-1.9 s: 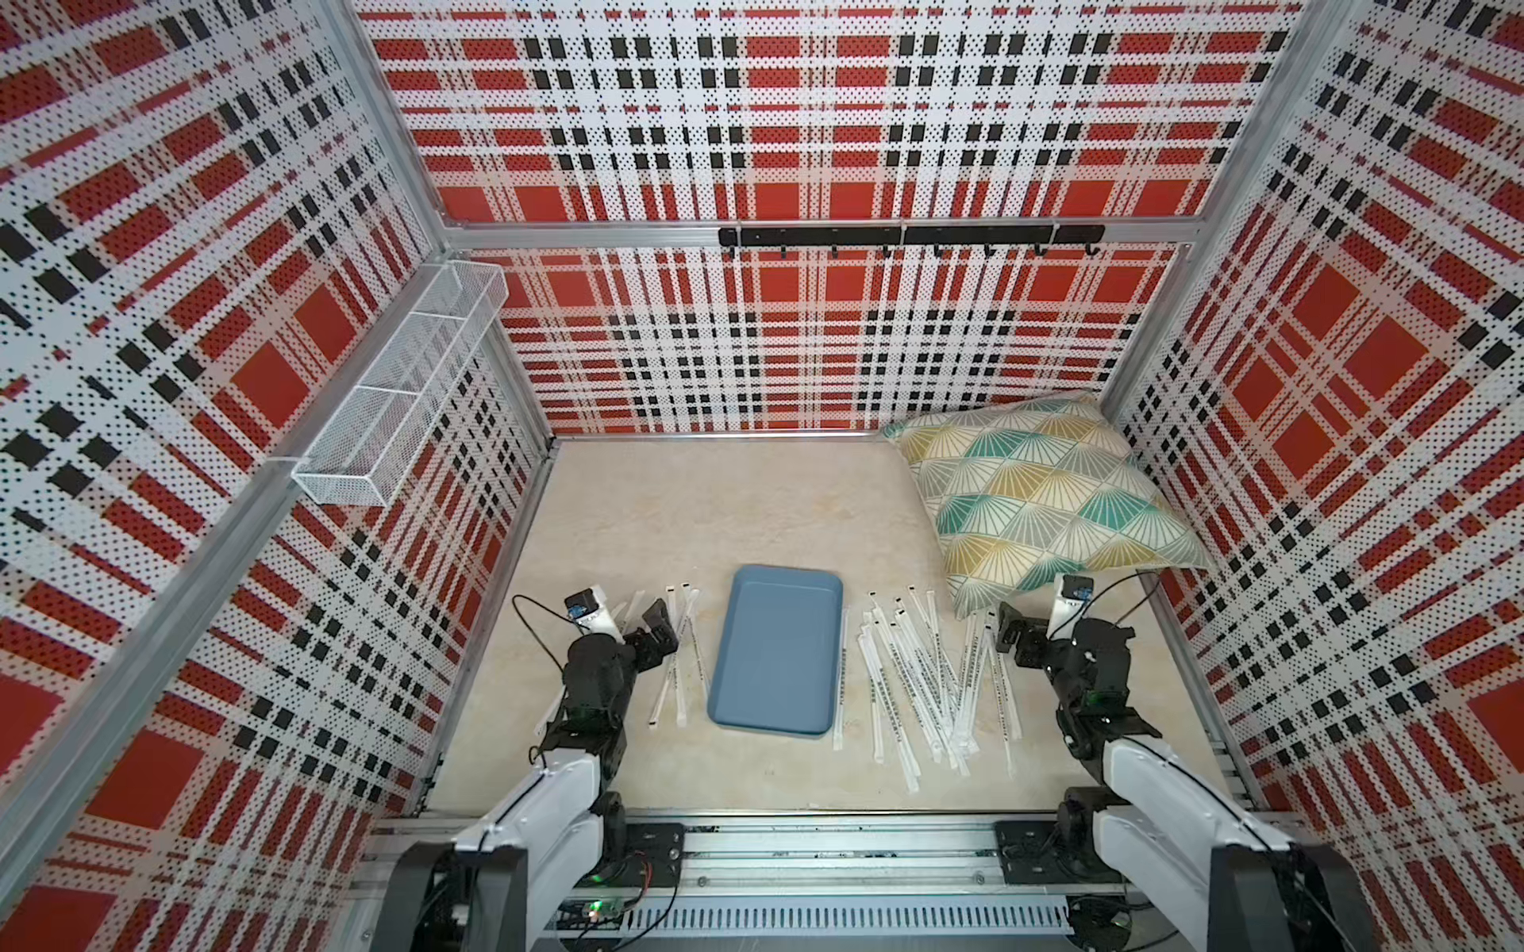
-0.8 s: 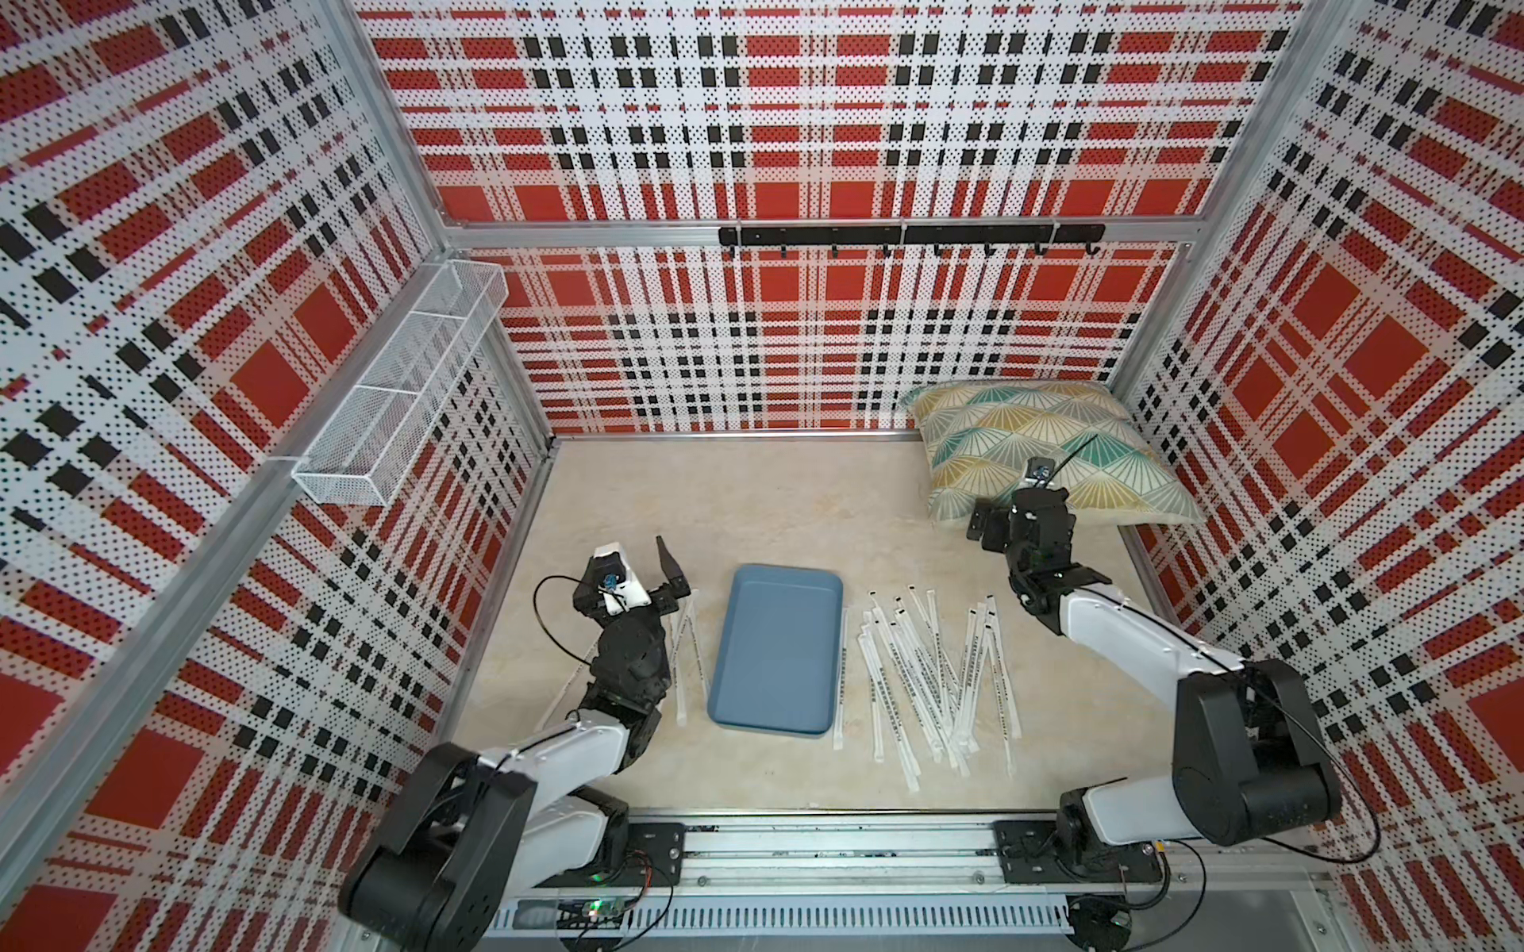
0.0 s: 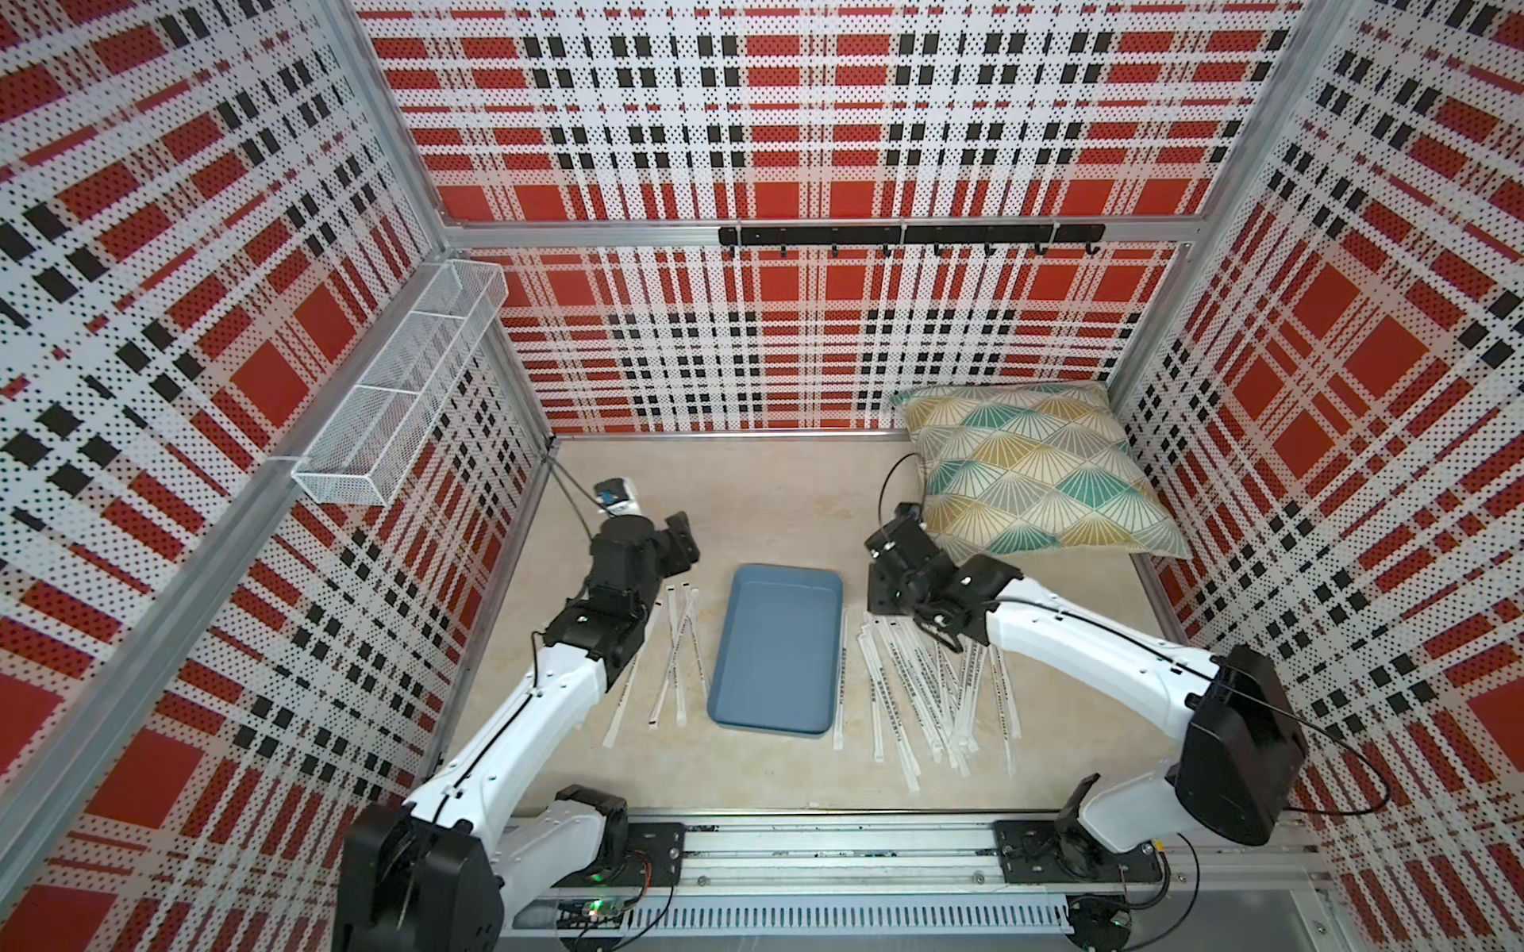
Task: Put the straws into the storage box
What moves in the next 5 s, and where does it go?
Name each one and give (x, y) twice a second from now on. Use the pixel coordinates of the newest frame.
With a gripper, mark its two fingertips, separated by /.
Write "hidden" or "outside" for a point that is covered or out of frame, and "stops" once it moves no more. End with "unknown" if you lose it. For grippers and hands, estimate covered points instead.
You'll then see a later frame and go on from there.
white wrapped straw: (841, 681) (841, 681) (841, 681) (821, 667) (789, 645) (761, 650) (747, 653) stops
robot's left gripper: (640, 531)/(683, 517) (673, 598)/(712, 585) (699, 606)/(732, 598) (714, 628)/(737, 619) (739, 644)/(756, 633) (656, 603)/(681, 584) (658, 611)/(684, 594) (668, 608)/(688, 596) (692, 640)/(710, 633) stops
robot's right gripper: (873, 582)/(904, 583) (846, 663)/(864, 664) (833, 669)/(850, 671) (847, 673)/(851, 674) (803, 611)/(808, 612) (757, 642)/(762, 643) (748, 648)/(754, 650) (739, 640)/(762, 643) (771, 611)/(794, 613) (781, 623)/(802, 624) (779, 620)/(799, 621)

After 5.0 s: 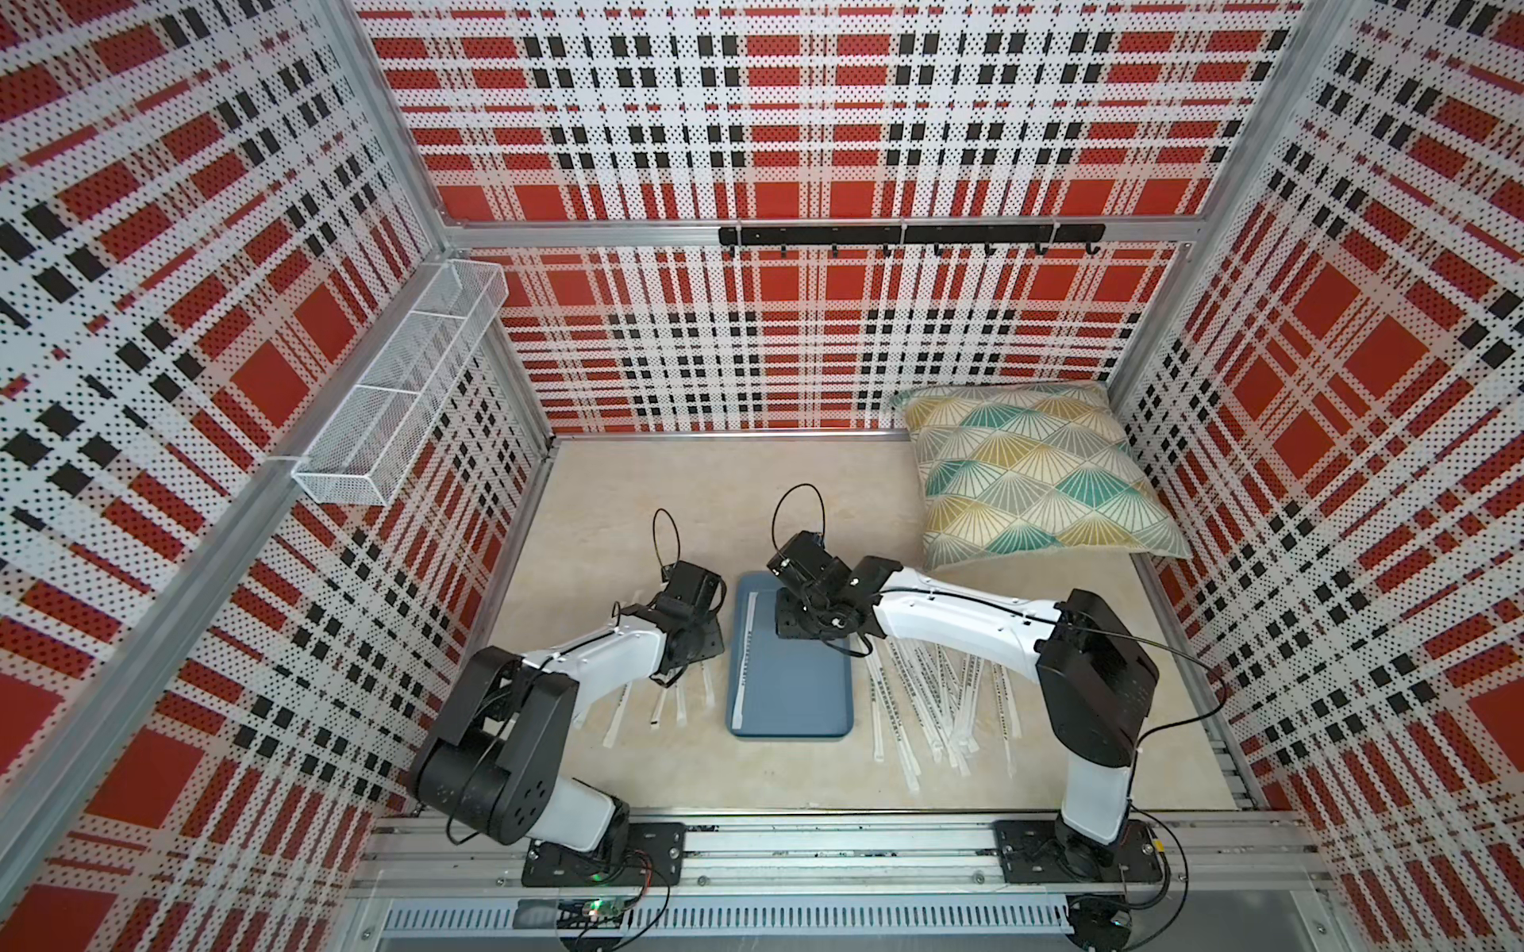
white wrapped straw: (700, 647) (710, 607) (745, 647) (760, 664) stops
robot's left gripper: (692, 643)/(705, 640) (708, 605)/(709, 605) (773, 644)/(774, 644) (753, 660)/(754, 660) (749, 659)/(758, 658) (718, 600)/(737, 596) (687, 619)/(706, 610) (699, 637)/(718, 628) stops
robot's right gripper: (779, 620)/(799, 621) (784, 619)/(802, 620) (805, 600)/(822, 602) (809, 605)/(825, 607) (813, 609)/(830, 611) (855, 643)/(873, 645) (864, 688)/(879, 688) (869, 690)/(889, 689) (863, 681)/(883, 679) (873, 670)/(890, 669) (879, 665)/(895, 664)

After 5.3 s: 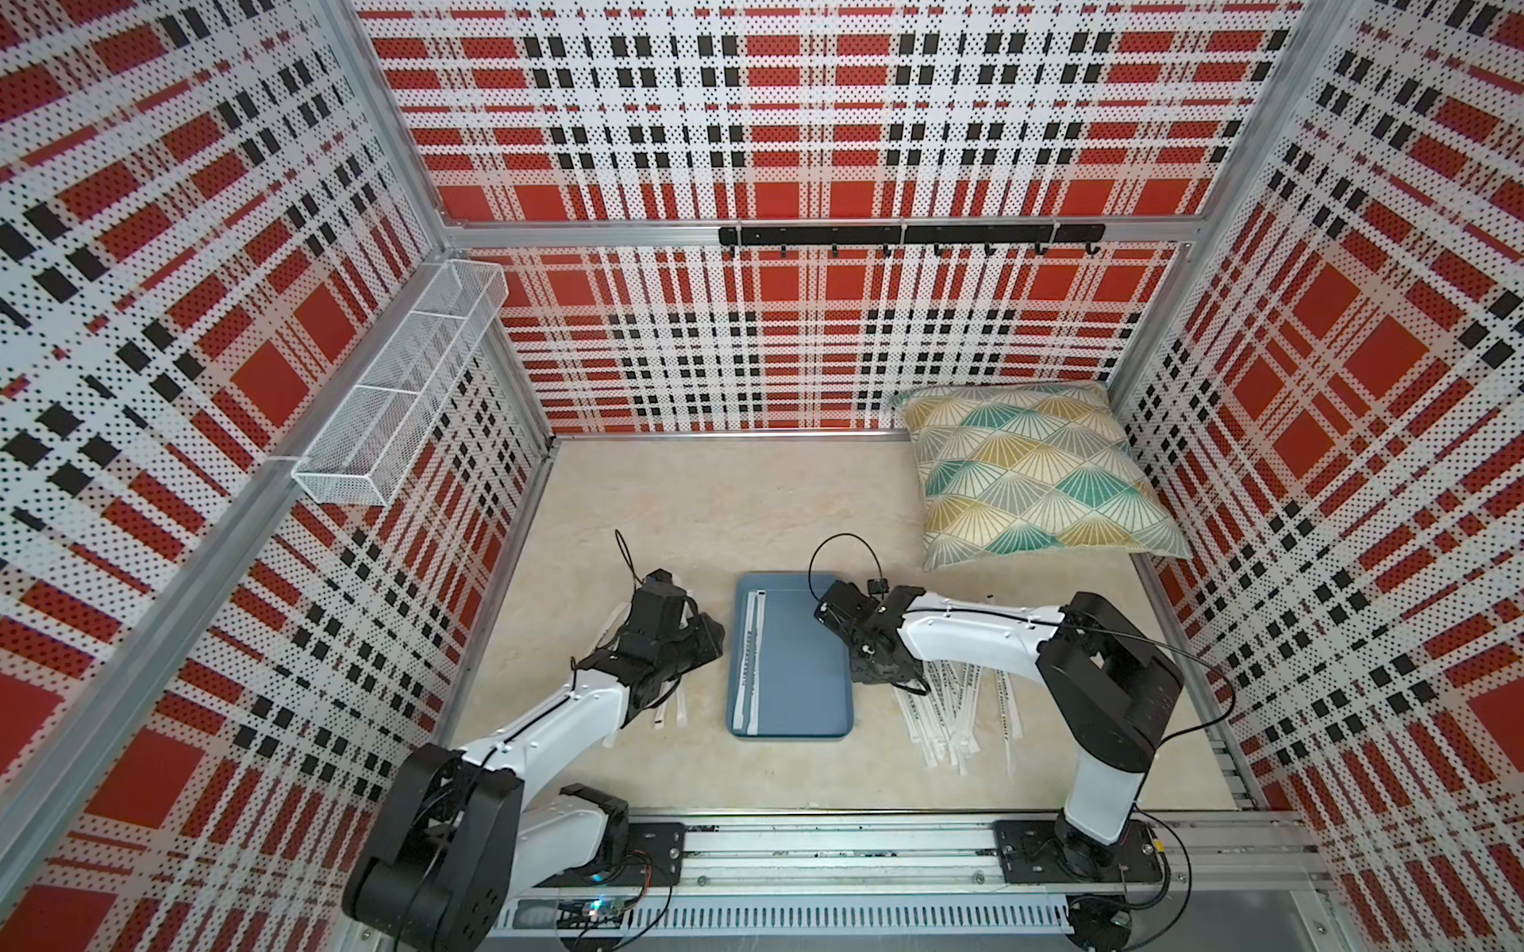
white wrapped straw: (891, 681) (877, 680) (862, 678) (865, 678) (869, 678) (869, 678) (866, 674) (825, 653) (781, 657) (757, 659) (758, 659)
robot's right gripper: (877, 669)/(890, 668) (856, 670)/(864, 669) (857, 670)/(872, 670) (859, 669)/(867, 669) (841, 644)/(851, 645) (864, 660)/(880, 661) (862, 661)/(866, 661) (808, 621)/(812, 622) (770, 642)/(774, 642) (755, 640)/(760, 641) (752, 641)/(764, 642)

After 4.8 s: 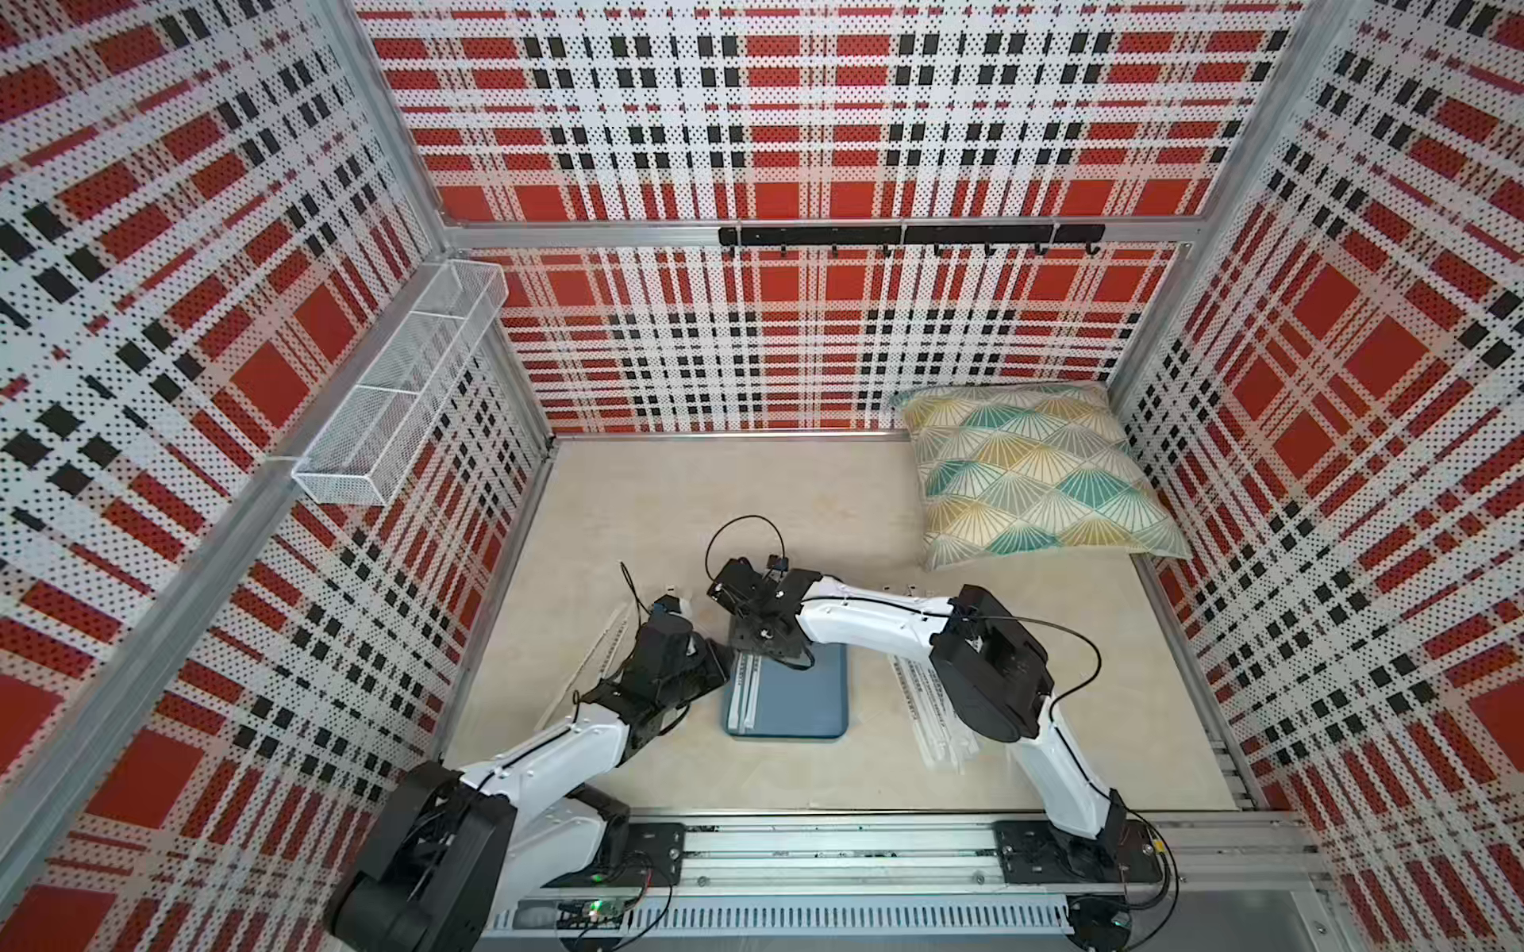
white wrapped straw: (674, 659) (674, 659) (674, 659) (674, 659) (676, 658) (685, 655) (699, 639) (761, 625) (769, 661) stops
robot's left gripper: (726, 658)/(734, 654) (692, 628)/(708, 618) (676, 637)/(695, 625) (682, 640)/(698, 632) (663, 635)/(681, 628) (683, 639)/(690, 636) (685, 626)/(687, 625) (781, 615)/(782, 615) (770, 637)/(771, 637) (766, 633)/(771, 632) (739, 598)/(760, 591)
robot's right gripper: (753, 640)/(762, 642) (760, 632)/(778, 635) (778, 614)/(797, 615) (792, 626)/(810, 628) (791, 625)/(809, 627) (795, 629)/(813, 631) (795, 629)/(812, 631) (821, 606)/(838, 609) (837, 619)/(854, 622) (837, 619)/(854, 622) (869, 642)/(888, 643)

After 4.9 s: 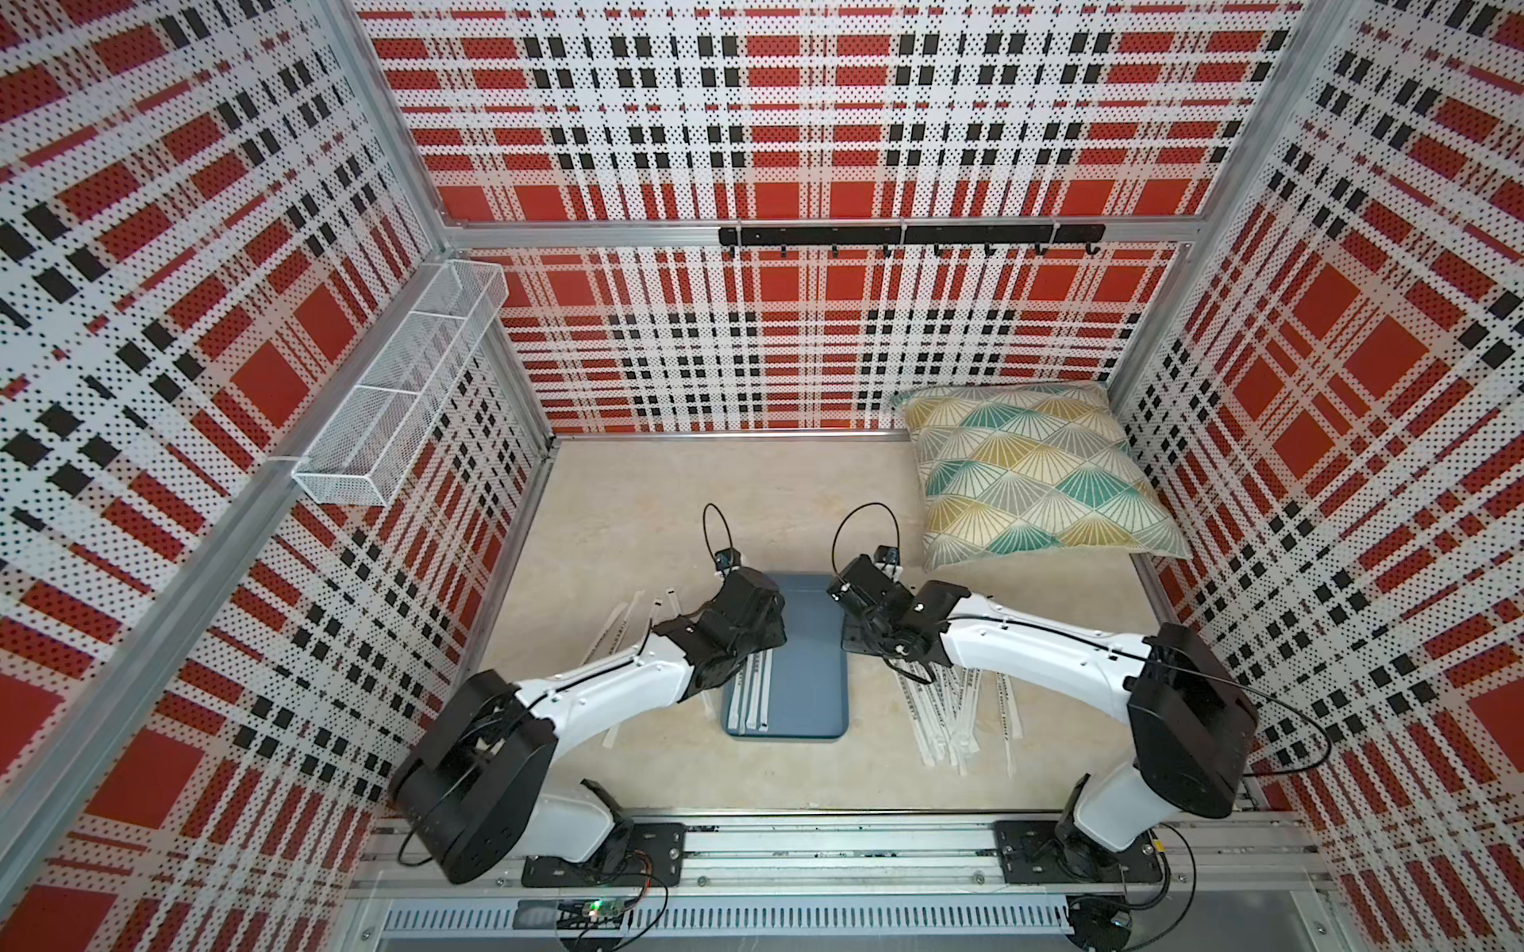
white wrapped straw: (907, 697) (907, 697) (905, 694) (903, 690) (899, 689) (875, 681) (800, 652) (778, 653) stops
robot's left gripper: (760, 618)/(773, 614) (702, 612)/(735, 601) (706, 624)/(737, 614) (705, 628)/(735, 618) (706, 626)/(736, 615) (704, 637)/(732, 625) (697, 637)/(726, 622) (687, 635)/(716, 619) (684, 634)/(710, 619) (681, 643)/(702, 630) (688, 644)/(711, 635)
robot's right gripper: (854, 630)/(871, 632) (887, 670)/(905, 671) (893, 681)/(906, 681) (888, 676)/(905, 676) (884, 672)/(896, 672) (874, 671)/(880, 671) (787, 616)/(793, 617) (777, 639)/(783, 640) (772, 646)/(781, 647) (766, 641)/(780, 643) (780, 615)/(798, 618)

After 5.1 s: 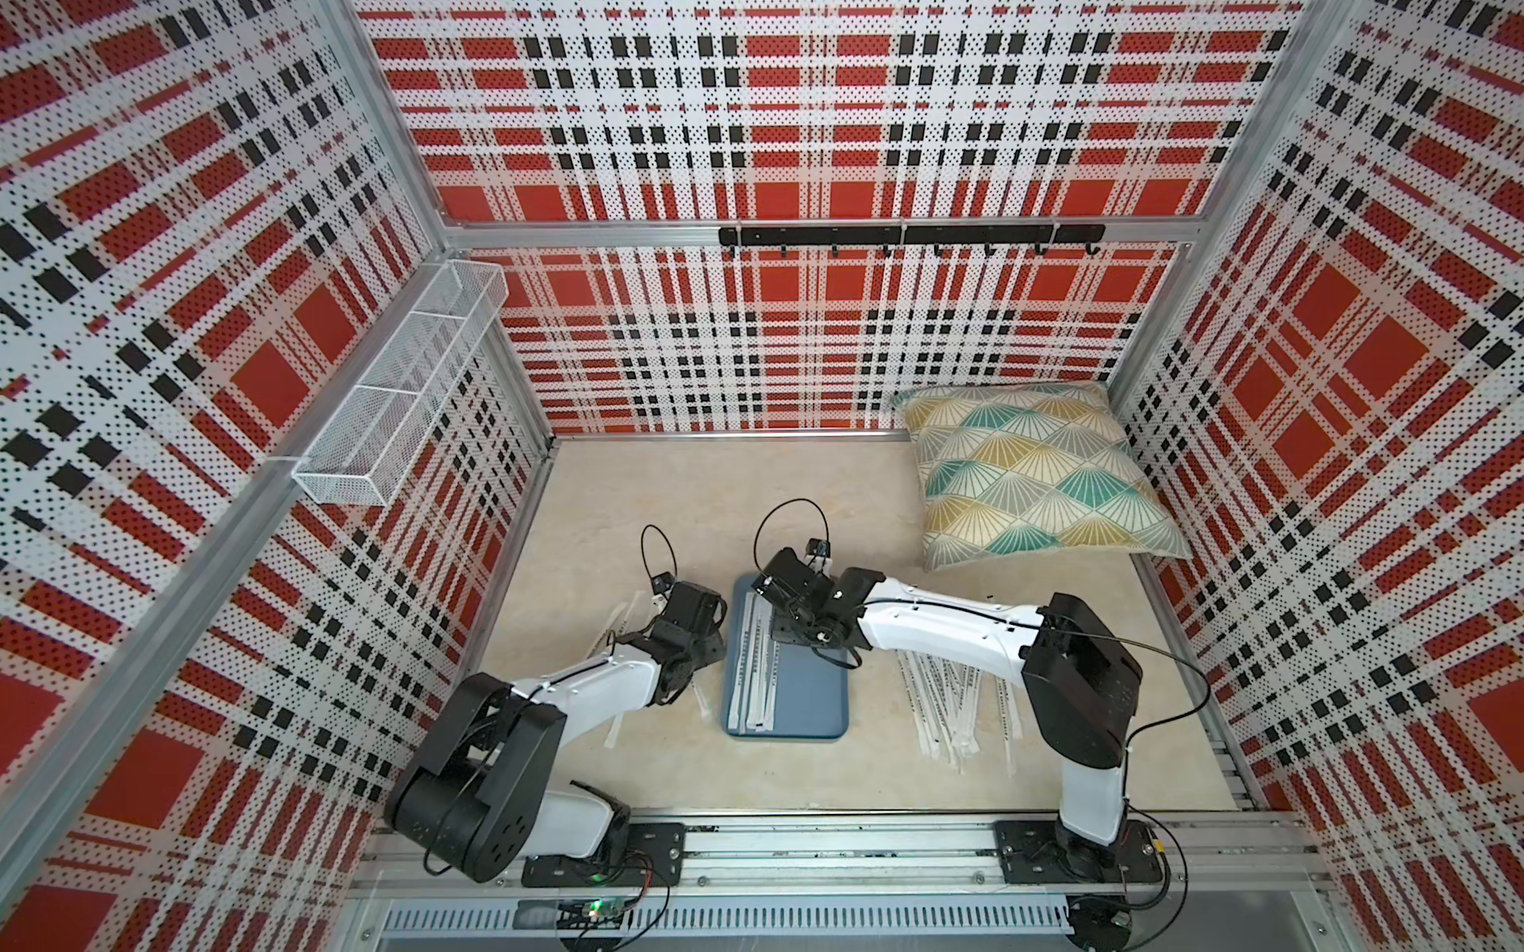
white wrapped straw: (691, 657) (684, 655) (693, 645) (753, 653) (786, 663) stops
white wrapped straw: (914, 683) (914, 683) (914, 683) (914, 683) (914, 683) (914, 683) (914, 683) (914, 683) (902, 675) (849, 653) (791, 647)
robot's left gripper: (686, 646)/(710, 636) (661, 639)/(687, 626) (685, 640)/(688, 639) (757, 593)/(759, 593) (783, 649)/(784, 649) (776, 645)/(783, 644) (706, 579)/(746, 568) (690, 616)/(727, 604) (697, 621)/(733, 609) (701, 632)/(735, 620) (703, 633)/(736, 619)
robot's right gripper: (786, 622)/(804, 625) (789, 628)/(806, 630) (792, 630)/(809, 632) (818, 607)/(834, 611) (837, 609)/(852, 613) (839, 611)/(853, 614) (889, 644)/(902, 645) (894, 672)/(907, 672) (898, 678)/(906, 678) (833, 630)/(839, 631) (788, 645)/(794, 646)

